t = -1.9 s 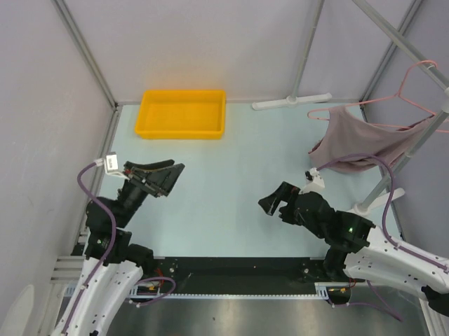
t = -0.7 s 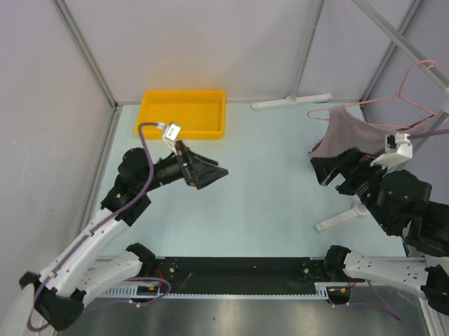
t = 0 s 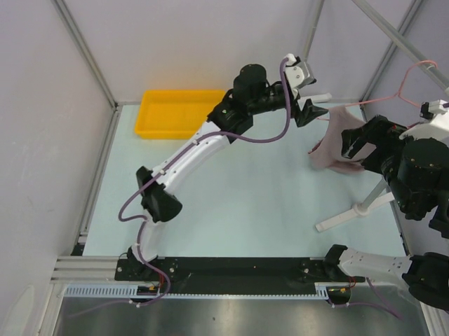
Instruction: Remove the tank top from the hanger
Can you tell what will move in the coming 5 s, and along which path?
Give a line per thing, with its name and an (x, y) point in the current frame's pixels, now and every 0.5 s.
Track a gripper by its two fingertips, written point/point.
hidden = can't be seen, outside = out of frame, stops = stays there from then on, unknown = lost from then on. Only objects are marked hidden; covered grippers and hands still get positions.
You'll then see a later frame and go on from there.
mauve tank top: (365, 144) (368, 140) (369, 140) (360, 140) (316, 150) (258, 174) (235, 191) (235, 202) (237, 203) (238, 204) (241, 206)
pink wire hanger: (390, 108) (390, 104) (390, 101) (393, 85) (341, 87) (257, 117) (226, 141) (228, 156) (234, 158) (238, 160) (241, 167)
robot's left gripper: (317, 82)/(327, 110) (331, 106)/(335, 119) (338, 120)/(338, 120) (335, 98)/(335, 98) (292, 108)/(292, 108) (211, 149)/(211, 149) (181, 186)/(181, 186) (186, 191)/(186, 191) (196, 190)/(196, 190) (198, 187)/(200, 188) (174, 176)/(187, 188)
robot's right gripper: (344, 130)/(377, 141) (348, 139)/(381, 147) (349, 144)/(380, 151) (339, 148)/(371, 154) (322, 155)/(354, 157) (282, 169)/(310, 163) (211, 154)/(236, 141) (203, 142)/(229, 131) (217, 146)/(231, 142) (231, 138)/(232, 137) (237, 142)/(239, 142)

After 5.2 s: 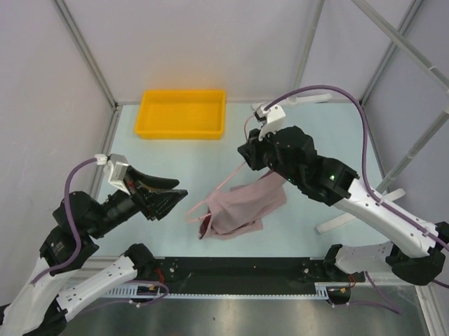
mauve tank top: (243, 207) (257, 212) (257, 219) (258, 220) (258, 219) (260, 216) (261, 213) (263, 212) (263, 213) (255, 218) (254, 218)
pink wire hanger: (243, 172) (266, 192) (266, 202) (266, 203) (266, 202) (269, 199) (272, 194) (284, 184) (294, 178) (283, 173) (294, 175)
robot's left gripper: (180, 180)/(188, 189) (225, 196)/(227, 212) (252, 214)/(248, 237) (254, 224)/(246, 247) (257, 232)/(249, 253) (257, 241)/(256, 243) (245, 230)/(245, 230) (241, 224)/(241, 224) (238, 223)/(238, 223) (244, 210)/(244, 210) (250, 185)/(250, 185)
robot's right gripper: (241, 147)/(243, 147) (258, 164)/(259, 163) (257, 176)/(258, 175) (257, 178)/(258, 176) (257, 176)/(257, 174) (258, 174)/(258, 173) (265, 169)/(266, 168) (285, 154)/(286, 154) (301, 148)/(302, 148) (289, 144)/(290, 145) (285, 146)/(286, 146)

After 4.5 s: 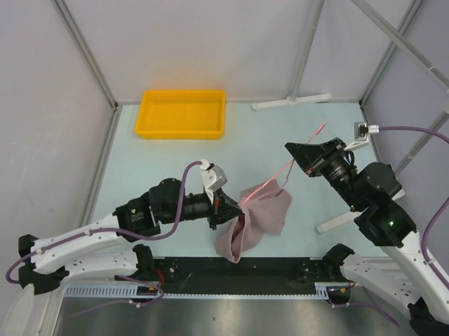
pink wire hanger: (282, 172) (294, 175) (306, 178) (302, 181) (302, 183) (303, 184) (300, 175) (287, 154) (281, 146) (284, 138) (308, 121)
robot's left gripper: (245, 209)/(245, 209) (250, 183)/(250, 183) (238, 166)/(258, 175) (210, 166)/(220, 187) (258, 196)/(268, 212) (263, 204)/(267, 210) (257, 198)/(257, 198) (249, 183)/(249, 183) (246, 177)/(246, 177) (245, 178)/(245, 178) (208, 173)/(224, 184)
robot's right gripper: (287, 144)/(288, 144) (287, 146)/(288, 146) (308, 150)/(309, 149) (299, 155)/(301, 155) (301, 159)/(303, 159) (305, 159)/(307, 158) (293, 159)/(318, 159) (288, 157)/(306, 160) (244, 168)/(253, 169) (244, 164)/(244, 164) (262, 148)/(262, 148)

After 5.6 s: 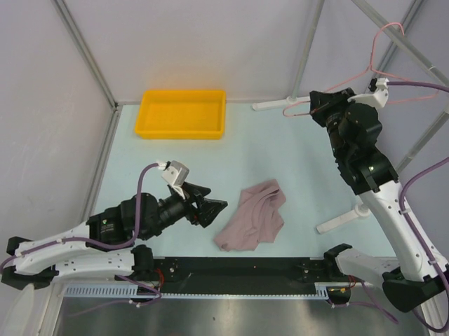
mauve tank top: (254, 217) (254, 217) (254, 217) (254, 217) (254, 217) (254, 216) (250, 177) (230, 121) (195, 90) (193, 118) (193, 113)
pink wire hanger: (366, 84) (379, 96) (389, 109) (392, 111) stops
robot's left gripper: (212, 191)/(228, 202) (222, 198)/(238, 211) (226, 202)/(244, 216) (229, 201)/(252, 215) (246, 212)/(266, 227) (253, 215)/(263, 222) (255, 203)/(257, 204) (229, 104)/(231, 105) (190, 89)/(191, 88) (187, 107)/(188, 105) (182, 118)/(188, 99)
robot's right gripper: (315, 93)/(315, 93) (334, 88)/(334, 88) (339, 108)/(339, 108) (327, 120)/(341, 139) (315, 144)/(333, 155) (311, 156)/(328, 165) (305, 163)/(324, 170) (298, 155)/(316, 160) (286, 150)/(305, 154) (277, 152)/(296, 155) (273, 157)/(293, 160)

